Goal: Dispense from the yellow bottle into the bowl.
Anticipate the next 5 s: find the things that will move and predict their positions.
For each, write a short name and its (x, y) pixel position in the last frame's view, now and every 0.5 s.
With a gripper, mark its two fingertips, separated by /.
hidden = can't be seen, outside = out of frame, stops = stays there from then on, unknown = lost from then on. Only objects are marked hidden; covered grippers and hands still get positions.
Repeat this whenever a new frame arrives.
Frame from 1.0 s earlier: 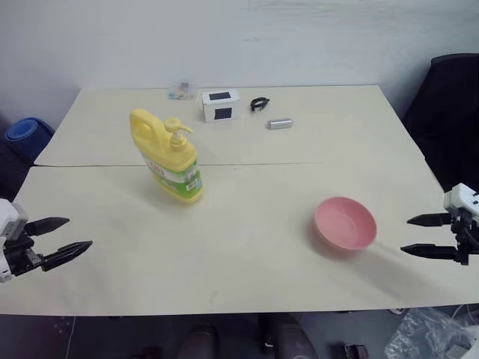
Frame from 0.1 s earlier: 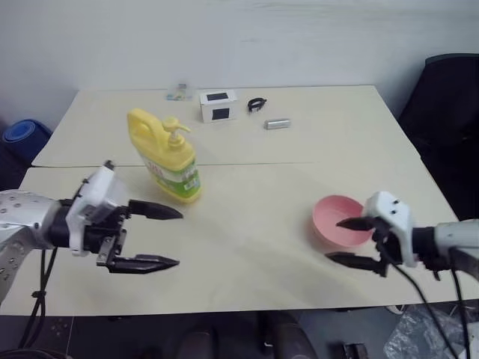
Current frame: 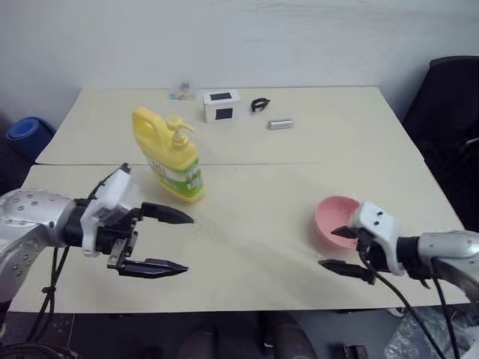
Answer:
pink bowl: (344, 223) (344, 223) (349, 215) (348, 215) (349, 215) (350, 213) (282, 182) (218, 152) (208, 139) (202, 132) (205, 133)
left gripper: (194, 221)/(189, 268) (216, 214)/(210, 260) (218, 208)/(213, 254) (220, 202)/(216, 248) (222, 195)/(218, 240) (222, 191)/(219, 235) (179, 133)/(183, 164) (140, 80)/(150, 97) (155, 94)/(159, 103) (162, 104)/(166, 113) (164, 102)/(168, 111)
right gripper: (331, 233)/(318, 262) (319, 233)/(311, 244) (321, 228)/(311, 239) (333, 219)/(326, 230) (328, 228)/(320, 239) (329, 222)/(326, 228) (273, 193)/(272, 203) (220, 165)/(221, 178) (214, 153)/(216, 167) (211, 149)/(214, 163) (215, 150)/(217, 164)

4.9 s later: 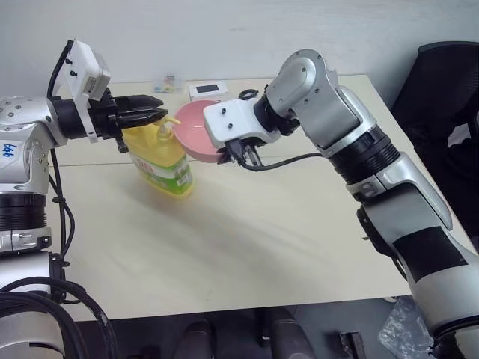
pink bowl: (204, 132) (207, 136) (207, 138) (208, 138) (208, 138) (206, 141) (204, 142) (207, 146) (206, 145) (250, 173) (274, 197)
left gripper: (164, 102)/(168, 112) (166, 100)/(171, 108) (169, 104)/(172, 108) (171, 99)/(174, 103) (176, 105)/(178, 108) (178, 113)/(180, 117) (178, 116)/(180, 119) (178, 126)/(180, 129) (184, 117)/(187, 123) (114, 108)/(122, 143) (84, 182)/(101, 225)
right gripper: (215, 150)/(217, 163) (217, 153)/(219, 167) (218, 156)/(221, 169) (218, 156)/(221, 169) (218, 156)/(221, 169) (217, 157)/(219, 170) (216, 158)/(218, 172) (217, 163)/(219, 175) (216, 163)/(218, 175) (257, 190)/(257, 199) (270, 212)/(271, 221)

